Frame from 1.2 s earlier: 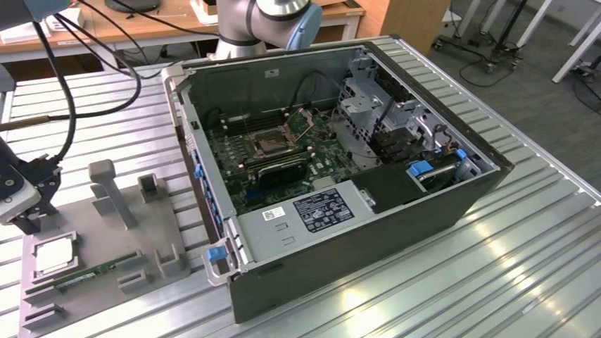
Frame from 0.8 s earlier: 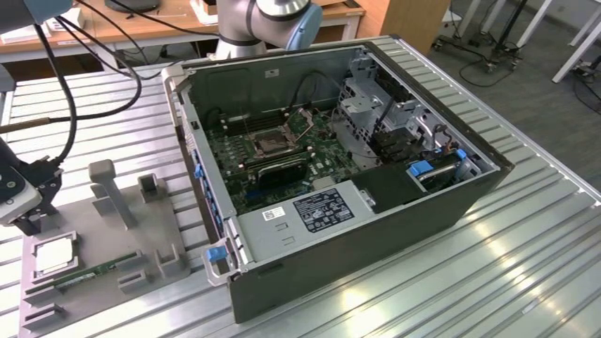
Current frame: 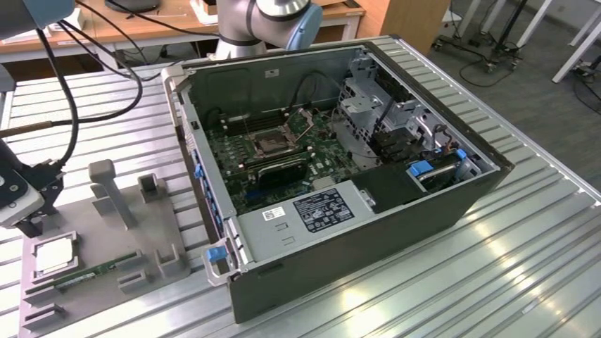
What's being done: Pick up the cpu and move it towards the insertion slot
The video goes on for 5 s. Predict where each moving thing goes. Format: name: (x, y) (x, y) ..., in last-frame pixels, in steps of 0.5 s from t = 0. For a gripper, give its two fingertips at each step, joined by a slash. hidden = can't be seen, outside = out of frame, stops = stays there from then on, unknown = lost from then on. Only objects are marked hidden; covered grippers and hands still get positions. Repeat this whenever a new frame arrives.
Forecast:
gripper: (93, 270)/(93, 271) (94, 271)/(93, 271) (94, 274)/(94, 274) (96, 276)/(95, 276) (97, 279)/(96, 279) (98, 281)/(97, 282) stops

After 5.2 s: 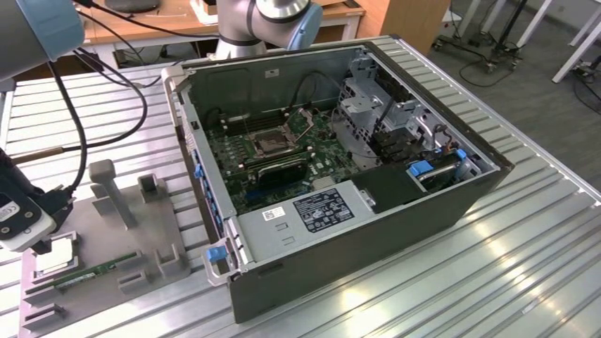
gripper: (100, 286)/(99, 286) (100, 286)/(99, 286) (100, 286)/(99, 286) (105, 284)/(95, 288) (112, 281)/(87, 290) (119, 278)/(78, 292) (120, 277)/(76, 293) (121, 277)/(76, 294) (122, 279)/(78, 295) stops

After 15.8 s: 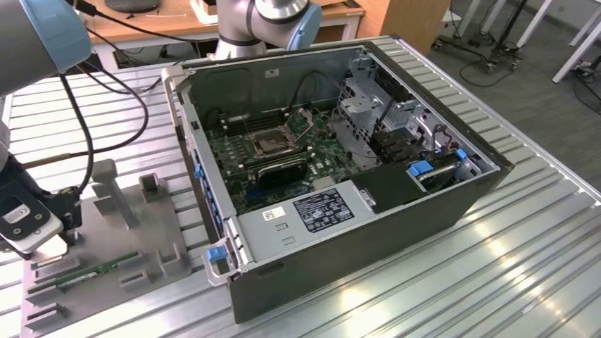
silver square CPU: (49, 247) (48, 246) (48, 246) (48, 246) (46, 244) (45, 243) (44, 242) (44, 242) (44, 242) (42, 240) (39, 237)

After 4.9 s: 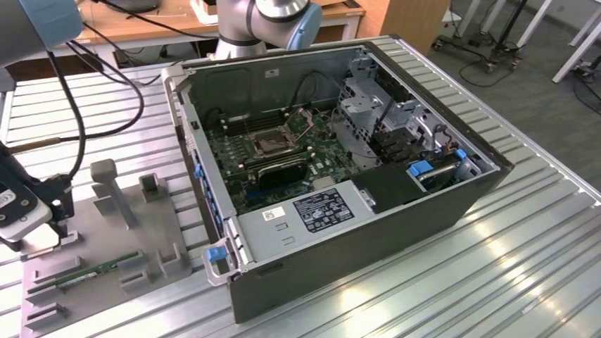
silver square CPU: (39, 238) (36, 235) (33, 232) (30, 230) (26, 226) (23, 223) (21, 221) (21, 221) (20, 220) (18, 218) (14, 214)
gripper: (113, 272)/(80, 283) (111, 269)/(77, 281) (109, 266)/(75, 278) (108, 264)/(73, 276) (106, 261)/(71, 273) (104, 258)/(68, 271) (103, 257)/(67, 269) (103, 257)/(67, 269) (103, 256)/(66, 269) (102, 255)/(65, 267) (100, 252)/(63, 265)

